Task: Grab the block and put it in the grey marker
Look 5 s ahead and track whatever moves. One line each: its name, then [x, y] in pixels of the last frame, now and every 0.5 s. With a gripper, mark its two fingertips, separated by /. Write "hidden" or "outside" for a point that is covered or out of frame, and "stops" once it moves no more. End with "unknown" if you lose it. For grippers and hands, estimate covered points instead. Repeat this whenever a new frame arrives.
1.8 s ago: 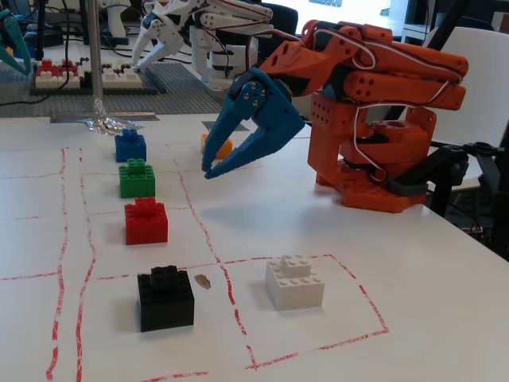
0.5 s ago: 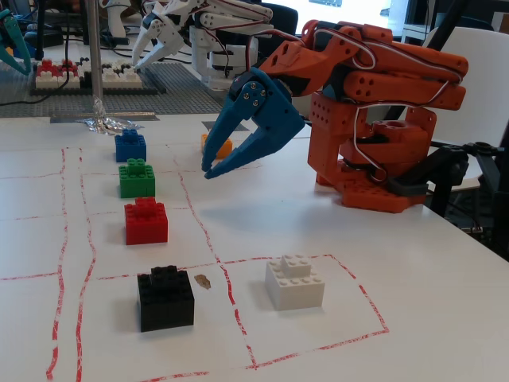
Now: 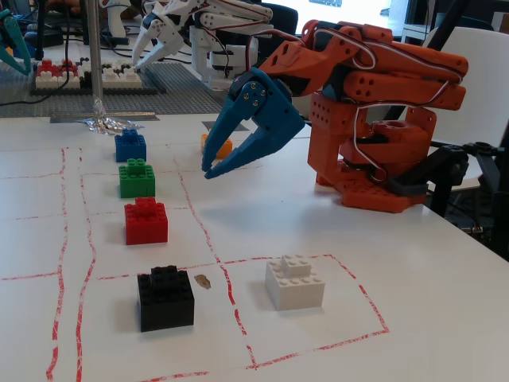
blue block: [130, 146] [130, 146] [130, 146] [130, 146] [130, 146] [134, 145] [134, 145] [134, 146] [132, 146] [131, 147] [148, 98]
gripper: [213, 179]/[213, 179] [214, 182]/[214, 182] [181, 130]/[181, 130] [143, 106]/[144, 106] [140, 115]/[157, 115] [147, 134]/[181, 131] [139, 140]/[179, 136] [135, 153]/[176, 147] [136, 159]/[163, 155] [138, 159]/[164, 155] [160, 110]/[183, 108]

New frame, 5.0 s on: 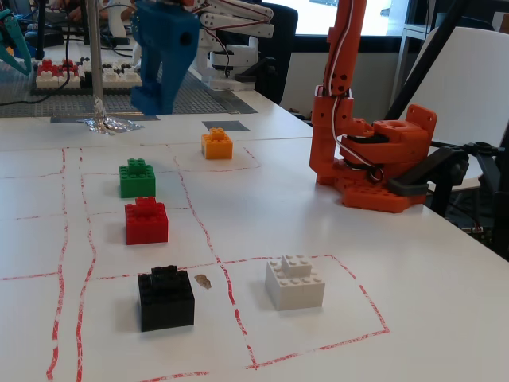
blue block: [148, 98] [184, 92] [211, 91] [224, 101] [231, 119] stops
gripper: [160, 110]/[183, 108] [218, 95]/[219, 88] [215, 102]/[215, 95] [240, 107]/[235, 100] [244, 127]/[238, 122] [237, 129]/[229, 118] [245, 110]/[231, 99] [264, 98]/[260, 96] [210, 121]/[210, 121] [193, 141]/[193, 141] [204, 181]/[204, 181]

